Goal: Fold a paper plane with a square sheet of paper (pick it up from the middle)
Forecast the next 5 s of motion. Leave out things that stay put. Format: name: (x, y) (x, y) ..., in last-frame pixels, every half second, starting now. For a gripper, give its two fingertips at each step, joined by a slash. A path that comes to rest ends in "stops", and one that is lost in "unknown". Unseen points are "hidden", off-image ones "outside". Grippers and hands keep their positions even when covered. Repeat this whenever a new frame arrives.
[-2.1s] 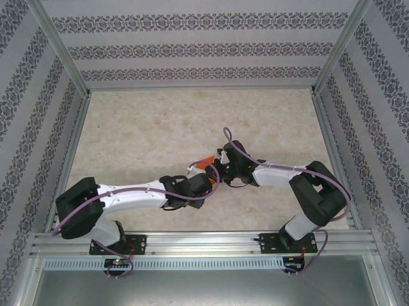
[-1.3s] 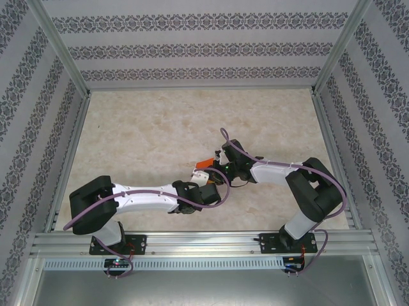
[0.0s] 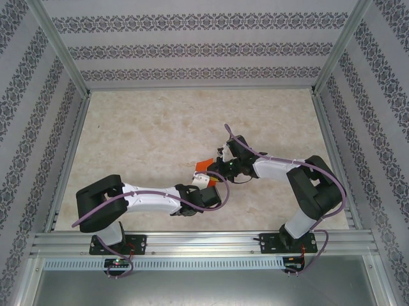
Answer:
robot's right gripper: (205, 176)/(206, 177) (205, 177)/(207, 178) (207, 168)/(212, 171) (194, 177)/(195, 177) (193, 175)/(194, 175) stops

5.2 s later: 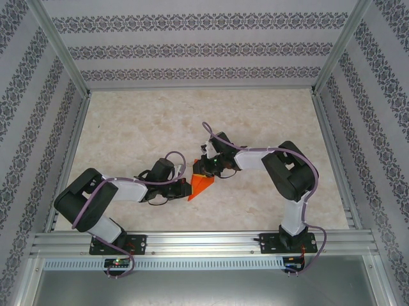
robot's left gripper: (192, 192)/(193, 192) (192, 192)/(192, 192) (190, 192)/(192, 191) (189, 193)/(190, 193) (186, 183)/(188, 182) (194, 185)/(195, 184) (193, 190)/(194, 190) (185, 199)/(186, 199) (195, 183)/(196, 182) (194, 191)/(195, 191) (188, 196)/(189, 196)

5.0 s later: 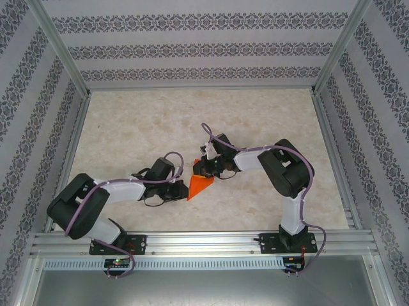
robot's left gripper: (188, 196)/(189, 196) (195, 182)/(197, 181) (196, 191)/(198, 190) (190, 197)/(191, 197) (184, 199)/(186, 198) (195, 186)/(197, 186) stops
robot's right gripper: (193, 175)/(194, 176) (193, 175)/(194, 176) (193, 175)/(194, 176) (193, 175)/(194, 176) (193, 175)/(194, 176) (193, 175)/(194, 175) (196, 174)/(198, 175) (196, 176)/(198, 177) (196, 178)/(198, 179) (205, 169)/(206, 169) (216, 159)/(217, 159)

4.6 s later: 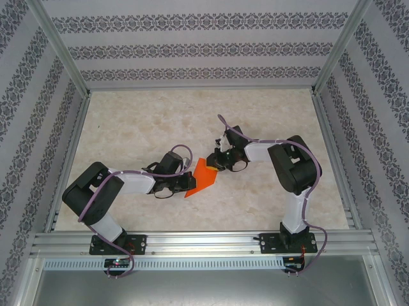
robot's left gripper: (195, 187)/(195, 187) (195, 187)/(195, 187) (195, 187)/(195, 187) (195, 187)/(195, 187) (194, 187)/(194, 187) (194, 187)/(194, 187) (191, 189)/(192, 189) (185, 181)/(188, 181) (183, 181)/(189, 181) (183, 182)/(189, 182) (183, 185)/(189, 184)
robot's right gripper: (206, 166)/(208, 167) (218, 157)/(220, 158) (201, 168)/(202, 169) (200, 178)/(201, 178) (198, 181)/(199, 181) (212, 163)/(213, 164) (208, 160)/(210, 161) (200, 175)/(202, 175) (205, 174)/(210, 175) (207, 181)/(212, 184) (205, 182)/(210, 185)

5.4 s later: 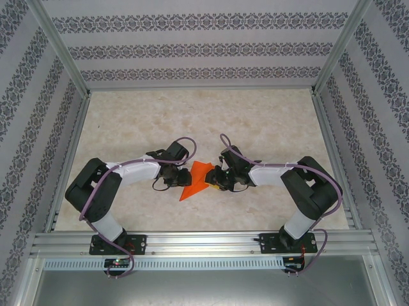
orange folded paper: (197, 179) (197, 179) (199, 180) (202, 181) (201, 180) (211, 166) (226, 173) (202, 182) stops
robot's left gripper: (183, 185)/(189, 185) (185, 185)/(190, 184) (189, 187)/(194, 186) (193, 191)/(198, 190) (193, 191)/(197, 190) (183, 177)/(188, 177) (148, 173)/(156, 170) (140, 175)/(150, 170) (163, 185)/(173, 182) (173, 184)/(183, 180) (181, 186)/(191, 182)
robot's right gripper: (205, 183)/(210, 186) (205, 182)/(209, 185) (205, 182)/(209, 185) (200, 178)/(205, 181) (199, 179)/(201, 181) (210, 167)/(211, 167) (224, 169)/(225, 169) (188, 187)/(204, 181) (210, 178)/(213, 179) (207, 184)/(207, 184) (211, 186)/(212, 186)

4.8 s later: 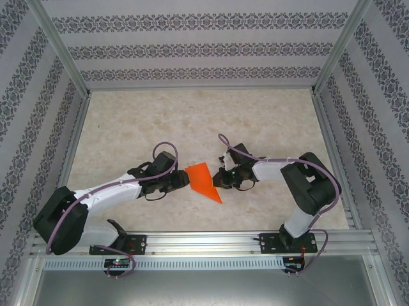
robot's left gripper: (178, 185)/(187, 181) (186, 187)/(195, 182) (189, 185)/(198, 180) (194, 182)/(198, 180) (198, 176)/(198, 176) (197, 176)/(197, 175) (196, 176)/(197, 175) (197, 175)/(197, 175) (190, 177)/(195, 174) (175, 172)/(187, 165) (185, 175)/(195, 170)
robot's right gripper: (212, 186)/(212, 186) (211, 185)/(212, 185) (211, 185)/(212, 185) (211, 185)/(212, 185) (215, 180)/(218, 182) (208, 190)/(215, 185) (205, 193)/(210, 186) (206, 190)/(209, 186) (207, 187)/(207, 187) (200, 186)/(200, 186) (200, 186)/(200, 186)

